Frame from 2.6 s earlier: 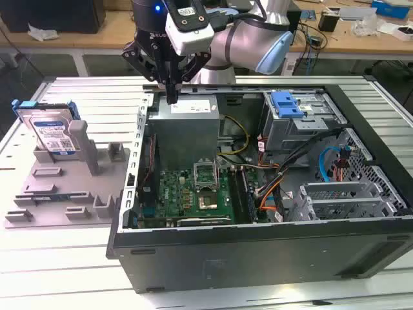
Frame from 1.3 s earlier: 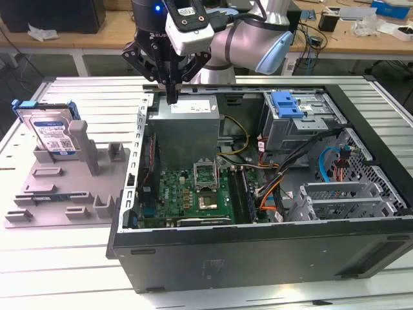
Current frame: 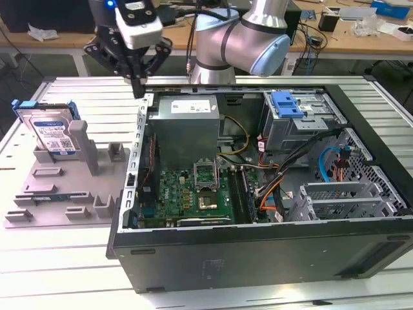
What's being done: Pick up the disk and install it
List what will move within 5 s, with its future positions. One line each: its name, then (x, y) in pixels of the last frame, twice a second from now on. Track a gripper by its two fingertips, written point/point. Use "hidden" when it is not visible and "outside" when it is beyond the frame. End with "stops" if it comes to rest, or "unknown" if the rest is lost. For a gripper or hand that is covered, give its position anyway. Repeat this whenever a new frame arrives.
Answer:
gripper: (139, 96)/(139, 96) (125, 91)/(125, 91) (112, 87)/(112, 87) (99, 85)/(99, 85) (86, 84)/(86, 84) (70, 82)/(69, 82) (55, 81)/(55, 81) (42, 80)/(42, 80) (37, 80)/(36, 80) stops

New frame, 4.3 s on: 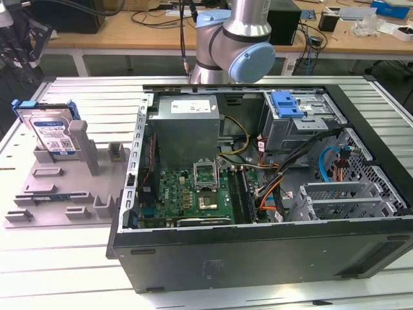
gripper: (36, 80)/(36, 80) (36, 80)/(36, 80) (36, 80)/(36, 80) (35, 80)/(35, 80) (34, 81)/(34, 81) (33, 81)/(33, 81) (36, 81)/(29, 82) (39, 80)/(24, 83) (40, 79)/(21, 85) stops

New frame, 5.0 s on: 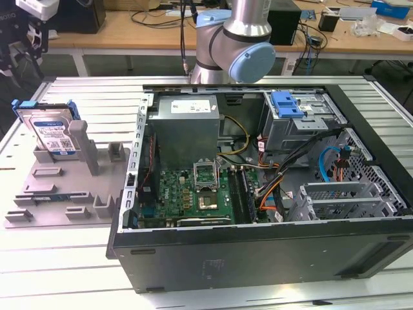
gripper: (38, 80)/(21, 87) (37, 80)/(21, 88) (36, 80)/(21, 88) (36, 80)/(21, 89) (35, 80)/(22, 89) (33, 80)/(22, 90) (32, 81)/(23, 91) (31, 81)/(24, 91) stops

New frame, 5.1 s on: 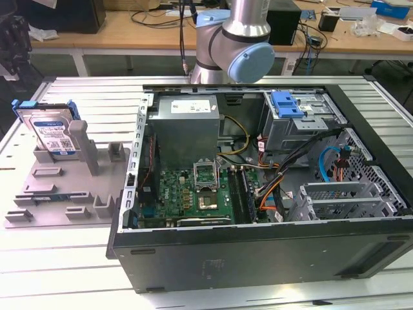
gripper: (29, 83)/(23, 92) (25, 84)/(18, 94) (25, 86)/(19, 96) (27, 88)/(20, 98) (28, 91)/(22, 101) (29, 93)/(23, 103) (30, 95)/(24, 105) stops

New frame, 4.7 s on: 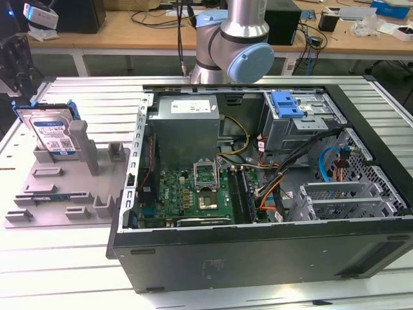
gripper: (31, 97)/(25, 107) (31, 97)/(25, 107) (31, 96)/(24, 108) (32, 97)/(25, 110) (33, 99)/(26, 111) (34, 100)/(27, 112) (34, 101)/(27, 113) (35, 102)/(28, 114) (35, 103)/(28, 115) stops

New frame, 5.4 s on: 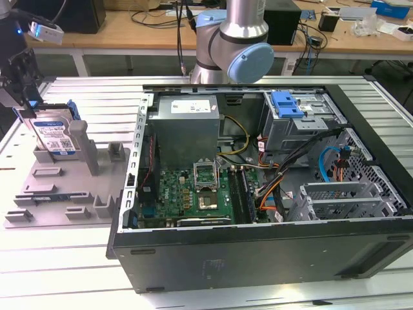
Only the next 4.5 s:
gripper: (37, 107)/(30, 119) (38, 107)/(31, 120) (38, 108)/(31, 121) (38, 109)/(32, 121) (38, 111)/(33, 121) (38, 111)/(33, 121) (39, 112)/(33, 122) (39, 113)/(34, 123) stops

